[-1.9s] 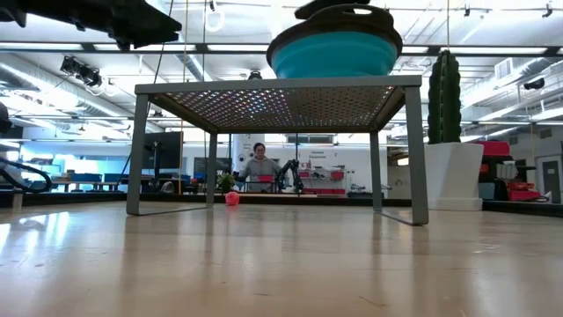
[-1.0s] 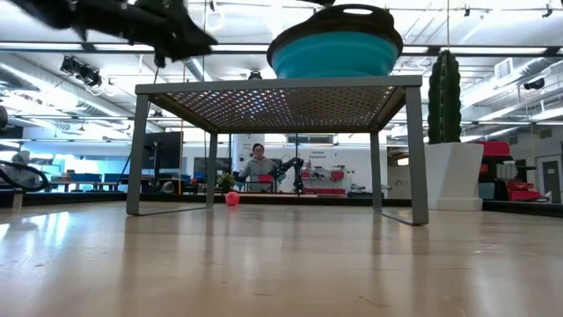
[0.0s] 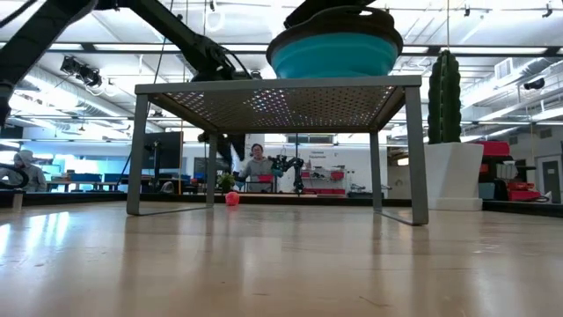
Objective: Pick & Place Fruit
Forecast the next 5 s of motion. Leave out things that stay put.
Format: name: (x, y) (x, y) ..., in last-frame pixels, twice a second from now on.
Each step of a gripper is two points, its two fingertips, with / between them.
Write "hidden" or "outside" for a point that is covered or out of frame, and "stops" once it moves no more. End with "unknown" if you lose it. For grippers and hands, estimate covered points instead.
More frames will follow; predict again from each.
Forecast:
small red fruit: (232, 199) (232, 199) (232, 199) (232, 199) (232, 199) (232, 199) (231, 195) (231, 189) (230, 184) (248, 112) (266, 39)
teal bowl with dark rim: (334, 48) (335, 46) (335, 43) (336, 43) (337, 49) (345, 59) (344, 61) (342, 60) (339, 60) stops
robot's left gripper: (233, 161)/(244, 157) (220, 183)/(231, 178) (217, 183)/(227, 178) (232, 182)/(244, 178) (234, 188)/(246, 184) (233, 202)/(244, 198) (230, 203)/(242, 201) (229, 206)/(235, 207) (235, 187)/(239, 188) (237, 153)/(240, 154) (262, 54)/(264, 51)
robot's right gripper: (290, 23)/(288, 26) (288, 20)/(286, 23) (292, 28)/(290, 30) (294, 30)/(291, 32) (299, 41)/(296, 41) (307, 56)/(306, 53) (307, 57)/(306, 53) (307, 57)/(306, 53) (305, 40)/(308, 38) (308, 29)/(314, 26) outside

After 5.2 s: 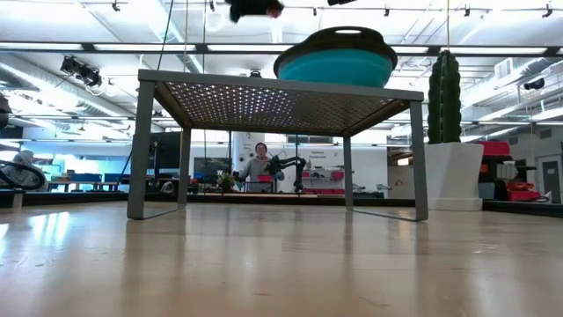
teal bowl with dark rim: (335, 60) (335, 60) (335, 60) (335, 60) (335, 60) (334, 58) (331, 53) (328, 48) (328, 48) (325, 47) (318, 47)
gray perforated metal shelf: (275, 119) (275, 119) (275, 119) (275, 119) (275, 119) (273, 119) (266, 118) (259, 117) (259, 117) (261, 118) (265, 119)
robot's left gripper: (279, 13)/(281, 8) (314, 28)/(316, 22) (299, 38)/(303, 25) (250, 37)/(248, 26) (203, 65)/(198, 55) (191, 73)/(187, 65) (190, 75)/(186, 67) (190, 77)/(186, 69) (173, 110)/(175, 110) (177, 119)/(179, 119) (181, 125)/(183, 126)
robot's right gripper: (330, 0)/outside outside (351, 0)/outside (383, 15)/(385, 20) (433, 82)/(433, 88) (414, 123)/(417, 123) (399, 113)/(400, 122) (416, 117)/(414, 122) (400, 65)/(406, 66) (387, 53)/(397, 54) (381, 49)/(386, 56)

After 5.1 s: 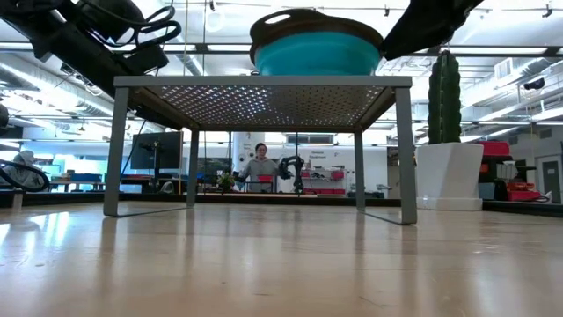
robot's left gripper: (181, 125)/(183, 126) (182, 120)/(184, 120) (179, 40)/(177, 35) (141, 2)/outside outside (5, 163)/outside (8, 179)/outside (8, 207)/outside (22, 203)/outside (5, 222)/outside outside
robot's right gripper: (382, 49)/(386, 57) (384, 42)/(386, 50) (395, 3)/(395, 17) outside/(399, 9) outside/(399, 6) outside/(398, 4) outside/(396, 8) stops

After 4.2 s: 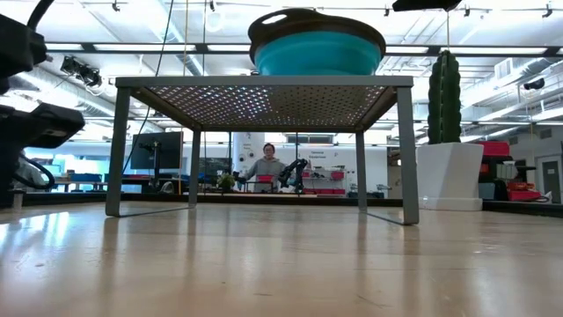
table knife with taped handle: hidden hidden hidden (48, 241) (39, 17) hidden (161, 10) (198, 49) (191, 71) (192, 70) (188, 74)
robot's left gripper: outside (7, 235)/outside outside outside (75, 4)/outside outside outside (204, 48)/(207, 44) (200, 75)/(203, 72) (201, 69)/(205, 67) (201, 91)/(207, 88)
robot's right gripper: outside/(395, 6) outside/(395, 7) outside/(395, 8) outside/(396, 8) outside/(396, 8) outside/(396, 8) outside outside (395, 9)/(384, 6) (391, 20)/(382, 16) (394, 28)/(383, 23)

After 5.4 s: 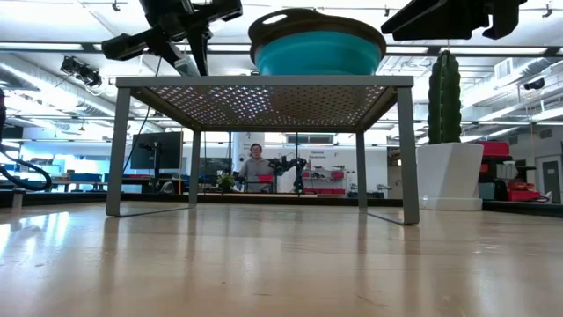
robot's left gripper: (201, 91)/(208, 88) (196, 98)/(203, 95) (195, 98)/(203, 95) (187, 99)/(211, 90) (166, 70)/(187, 61) (183, 34)/(194, 21) outside outside outside outside outside
robot's right gripper: (394, 35)/(383, 29) (394, 35)/(383, 29) (394, 36)/(383, 30) (394, 36)/(384, 30) (394, 35)/(383, 30) (392, 4)/(385, 5) outside outside outside outside outside

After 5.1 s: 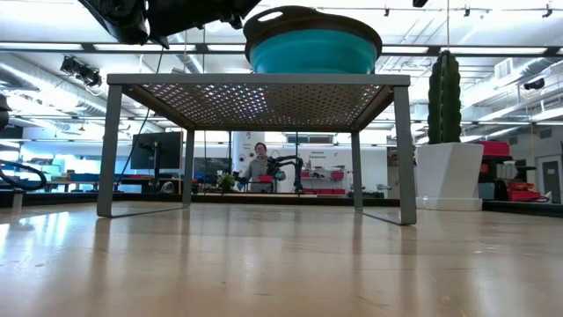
robot's left gripper: outside outside outside outside outside outside outside (153, 54)/(153, 54) (156, 73)/(156, 73) (156, 84)/(156, 84) (157, 84)/(156, 83)
robot's right gripper: outside outside outside outside outside outside (462, 8)/(461, 11) (436, 59)/(436, 61) (433, 87)/(432, 89) stops

